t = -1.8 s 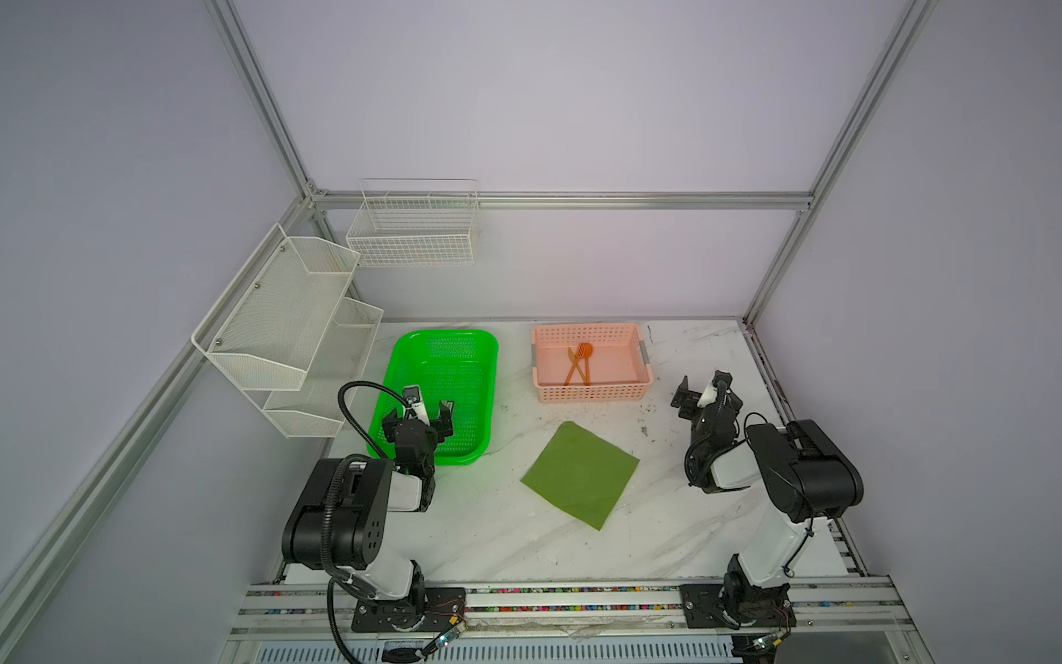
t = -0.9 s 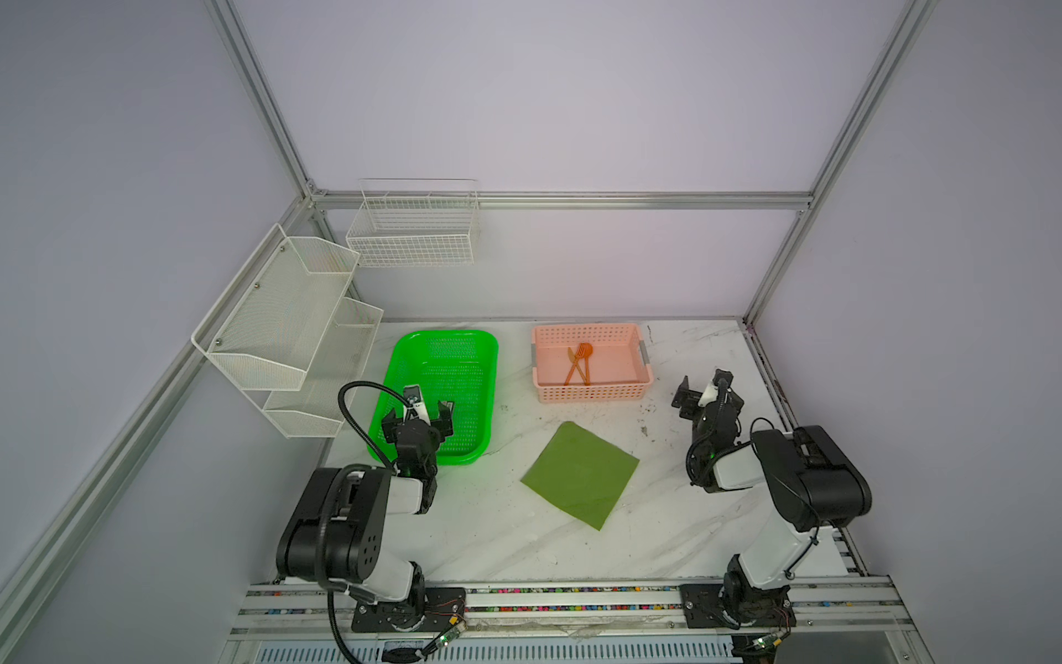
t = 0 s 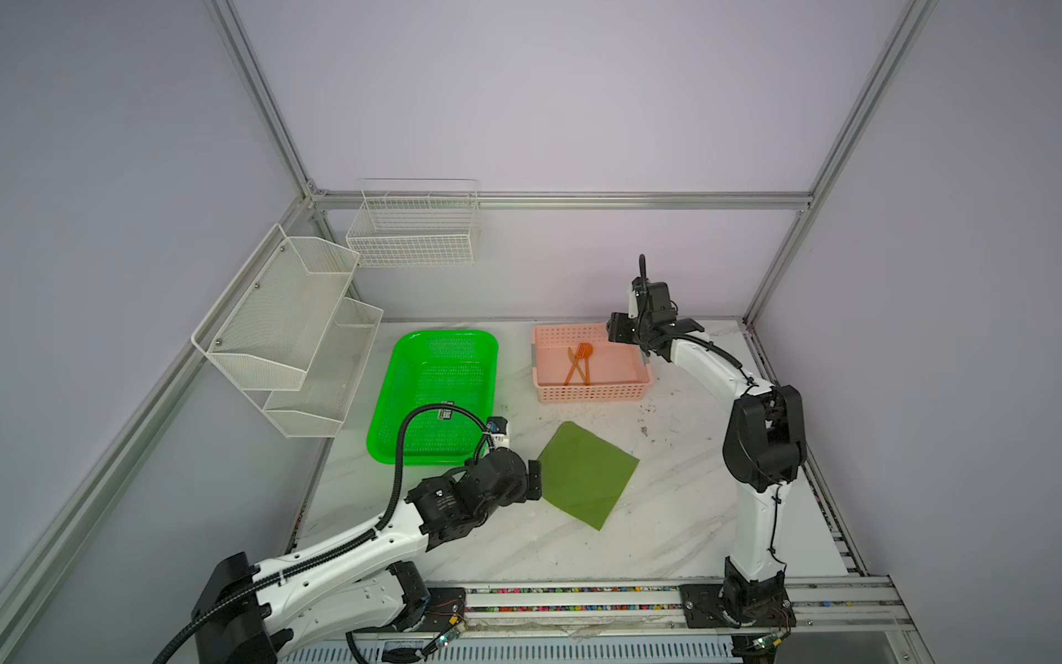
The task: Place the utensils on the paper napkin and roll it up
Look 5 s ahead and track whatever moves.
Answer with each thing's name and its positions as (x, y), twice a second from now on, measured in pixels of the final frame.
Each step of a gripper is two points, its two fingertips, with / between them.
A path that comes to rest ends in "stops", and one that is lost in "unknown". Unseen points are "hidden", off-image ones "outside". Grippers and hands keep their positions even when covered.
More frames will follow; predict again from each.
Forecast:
orange spoon: (586, 364) (586, 364) (586, 364) (586, 364) (587, 364) (590, 364) (601, 374) (594, 420) (581, 455) stops
robot's left gripper: (494, 463)/(538, 464) (478, 473)/(516, 468) (475, 468)/(509, 464) (485, 451)/(518, 448) (483, 438)/(516, 436) (477, 438)/(512, 436) (474, 433)/(509, 430) stops
robot's right gripper: (607, 325)/(629, 327) (570, 351)/(586, 349) (576, 358)/(589, 357) (579, 359)/(591, 358) (579, 359)/(590, 358) (584, 354)/(587, 354) (607, 322)/(610, 322) (588, 430)/(591, 430) (574, 449)/(576, 449) stops

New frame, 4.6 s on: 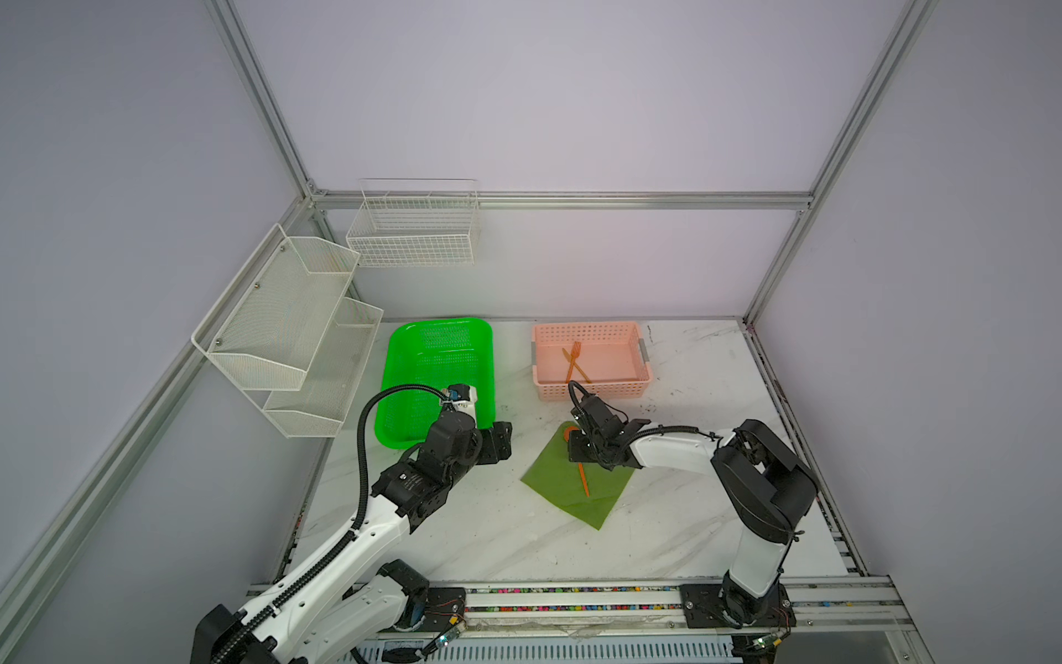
robot's left gripper: (475, 429)/(509, 426) (475, 429)/(509, 426) (475, 429)/(510, 426) (475, 429)/(509, 426) (474, 429)/(509, 425) (474, 427)/(509, 424) (532, 345)/(566, 347) (535, 345)/(565, 346) (528, 340)/(558, 340) (514, 332)/(545, 331) (504, 339)/(535, 338)
robot's right gripper: (574, 447)/(577, 447) (571, 446)/(580, 447) (572, 441)/(575, 441) (569, 444)/(578, 444) (573, 446)/(579, 445) (563, 427)/(577, 426) (581, 331)/(595, 333) (579, 363)/(589, 363) (575, 362)/(584, 362) (578, 362)/(587, 361) (589, 363)/(599, 362)

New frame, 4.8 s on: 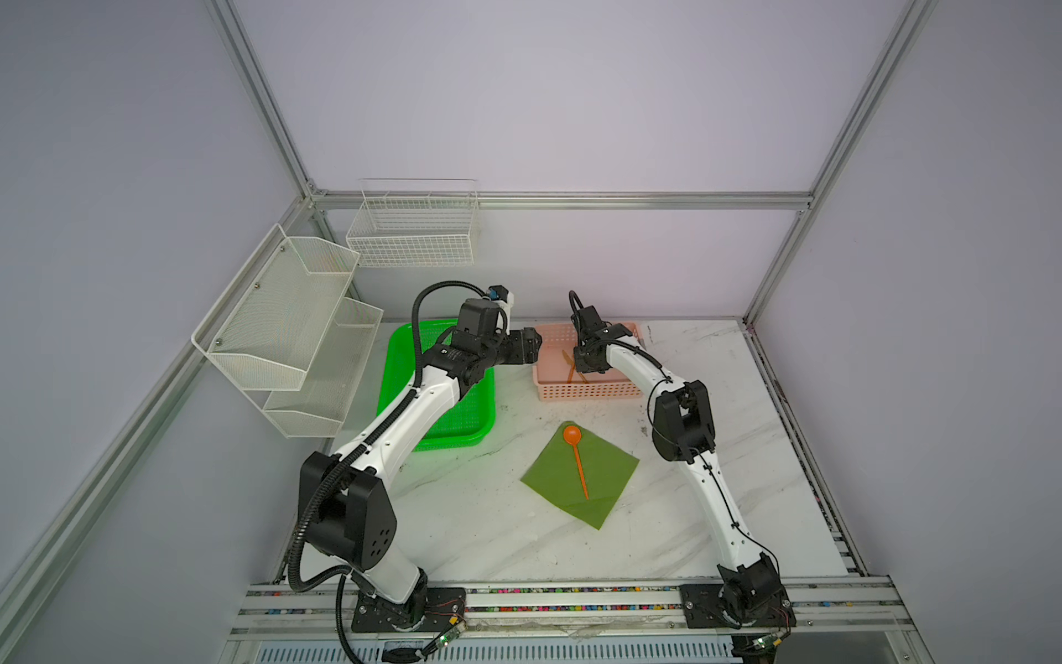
orange fork: (573, 364) (573, 364) (574, 365) (577, 365) (591, 354) (600, 353) (592, 402) (574, 456) stops
robot's right gripper: (587, 363)/(596, 362) (581, 355)/(592, 354) (577, 368)/(590, 366) (582, 366)/(588, 365) (590, 350)/(592, 349) (592, 339)/(594, 338) (600, 359)/(602, 358) (570, 448)/(572, 448) stops

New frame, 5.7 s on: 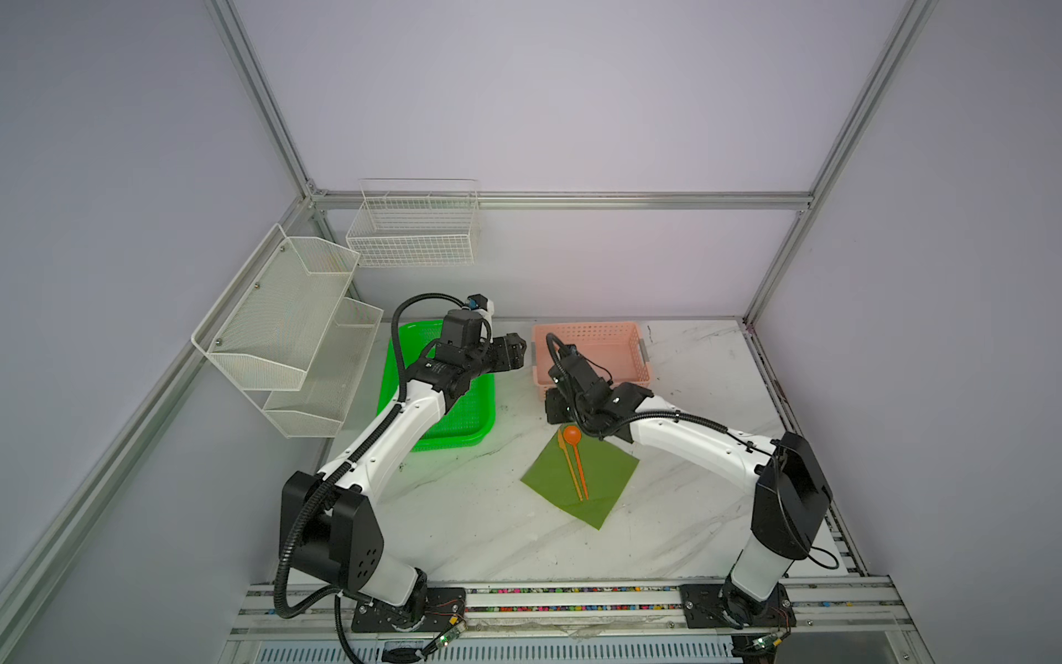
orange knife: (559, 365) (559, 365) (559, 365) (559, 365) (561, 364) (573, 328) (602, 375) (610, 431) (599, 453) (593, 461) (590, 461)
robot's left gripper: (494, 348)/(525, 344) (477, 378)/(509, 375) (469, 389)/(501, 385) (467, 389)/(500, 385) (462, 389)/(495, 384) (458, 390)/(491, 385) (479, 416)/(511, 413) (502, 450)/(532, 448) (504, 462)/(534, 458) stops
robot's right gripper: (550, 400)/(564, 399) (556, 344)/(567, 344) (562, 358)/(573, 357) (554, 359)/(565, 359) (557, 362)/(561, 362) (558, 339)/(560, 339) (605, 354)/(607, 354) (602, 429)/(604, 429) (586, 450)/(587, 450) stops

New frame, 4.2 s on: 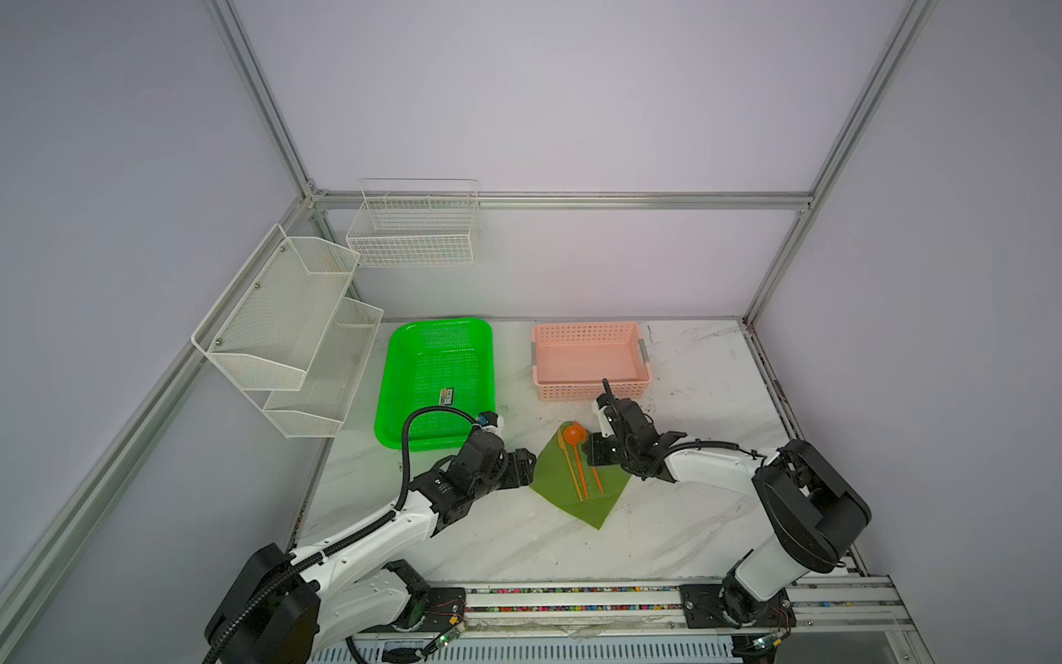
robot's left gripper: (505, 462)/(534, 458) (505, 463)/(533, 459) (504, 464)/(533, 460) (503, 464)/(532, 460) (508, 474)/(538, 472) (540, 471)/(555, 470) (548, 472)/(558, 472) (540, 458)/(548, 457) (532, 443)/(539, 442) (562, 438)/(585, 448) (589, 500)/(606, 529)
robot's right gripper: (583, 448)/(585, 447) (582, 449)/(584, 449) (581, 449)/(583, 450) (577, 450)/(583, 450) (590, 426)/(600, 427) (604, 433)/(611, 434) (609, 431)/(614, 431) (611, 433)/(615, 433) (605, 437)/(613, 437) (605, 440)/(626, 440) (674, 375)/(697, 388)

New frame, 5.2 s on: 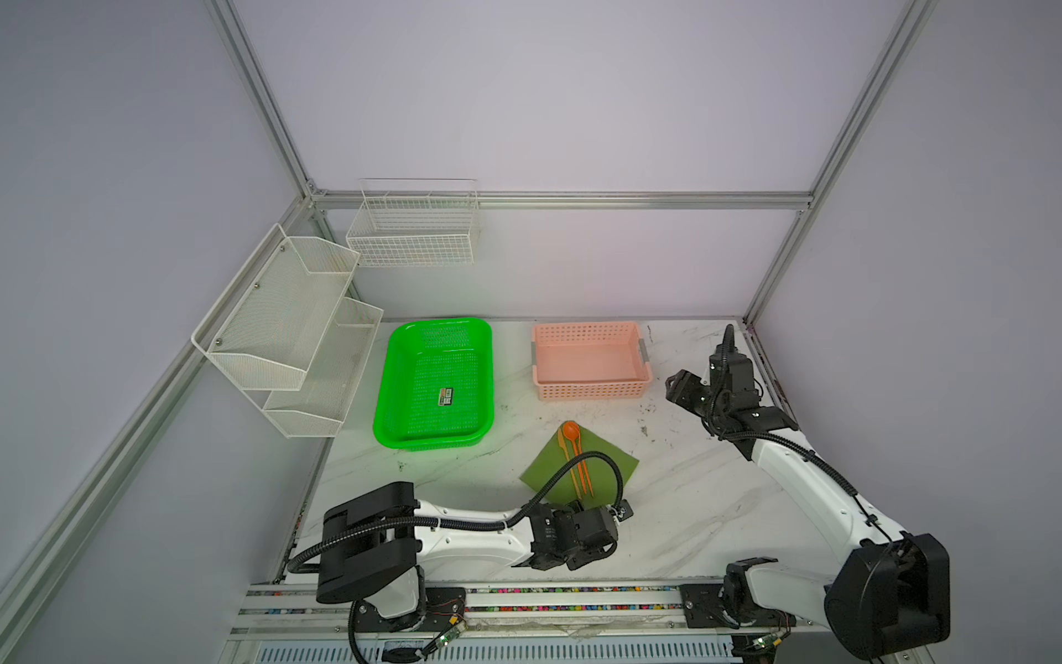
orange spoon: (577, 456) (577, 456) (577, 456) (577, 456) (577, 456) (577, 456) (575, 451) (571, 443) (568, 436) stops
orange fork: (569, 463) (569, 463) (569, 463) (569, 463) (569, 463) (569, 463) (569, 460) (566, 453) (563, 446) stops
orange knife: (586, 461) (586, 461) (586, 461) (586, 461) (585, 461) (583, 459) (580, 454) (576, 448) (573, 441) stops
green paper napkin: (579, 473) (579, 473) (579, 473) (579, 471) (579, 467) (579, 462) (578, 457) (575, 450) (571, 444) stops
robot's left gripper: (580, 513)/(593, 542) (580, 507)/(592, 534) (583, 507)/(593, 531) (586, 508)/(591, 520) (589, 506)/(591, 510) (584, 491)/(586, 494) (583, 482)/(585, 484) (581, 472)/(581, 472) (574, 462)/(575, 463) (572, 459)/(573, 460) (566, 453)/(572, 458)
robot's right gripper: (670, 380)/(692, 392) (665, 387)/(687, 399) (664, 386)/(686, 397) (664, 384)/(685, 395) (659, 392)/(679, 403) (653, 401)/(671, 411) (649, 401)/(666, 411) (645, 404)/(661, 413) (638, 408)/(655, 416) (617, 431)/(634, 438) (610, 441)/(625, 446)

